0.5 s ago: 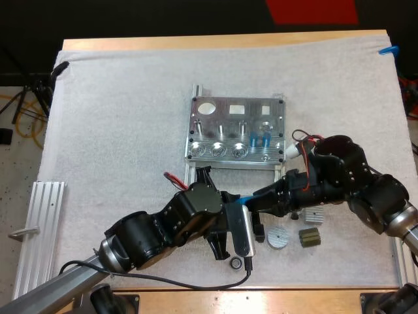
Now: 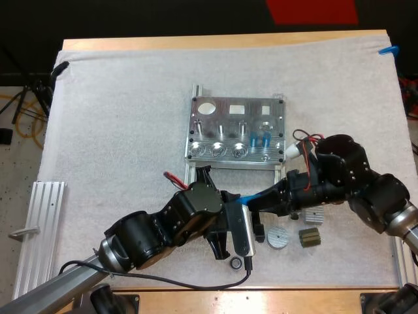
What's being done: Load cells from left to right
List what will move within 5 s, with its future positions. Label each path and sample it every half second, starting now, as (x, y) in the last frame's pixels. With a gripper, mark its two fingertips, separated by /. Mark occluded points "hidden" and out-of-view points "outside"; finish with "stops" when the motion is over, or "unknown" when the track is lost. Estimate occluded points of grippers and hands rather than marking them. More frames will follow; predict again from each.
blue cylindrical battery cell: (248, 199) (261, 176) (273, 154) (281, 141) hidden hidden hidden hidden hidden hidden hidden
robot's left gripper: (244, 197)/(248, 208) (240, 191)/(245, 203) (192, 174)/(210, 194) (163, 190)/(184, 204) (166, 192)/(187, 206) stops
robot's right gripper: (249, 205)/(252, 198) (249, 197)/(252, 190) (273, 158)/(280, 151) (281, 138)/(287, 129) (279, 147)/(283, 138) (285, 143)/(289, 135) (281, 139)/(286, 131) (282, 144)/(286, 136) (280, 145)/(285, 137) (279, 141)/(284, 134) (280, 141)/(285, 133)

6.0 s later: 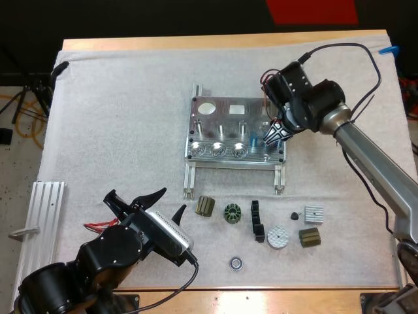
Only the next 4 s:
robot's left gripper: (167, 192)/(187, 207) (166, 192)/(187, 207) (136, 149)/(160, 159) (85, 117)/(110, 121) (72, 144)/(99, 147) (66, 215)/(94, 218) (84, 245)/(109, 249) (94, 220)/(118, 223) (97, 219)/(120, 222)
robot's right gripper: (285, 128)/(299, 107) (276, 129)/(291, 109) (281, 110)/(299, 90) (349, 79)/(375, 64) (387, 125)/(417, 112) (406, 181)/outside (403, 214)/outside (389, 214)/outside (383, 219)/(412, 211)

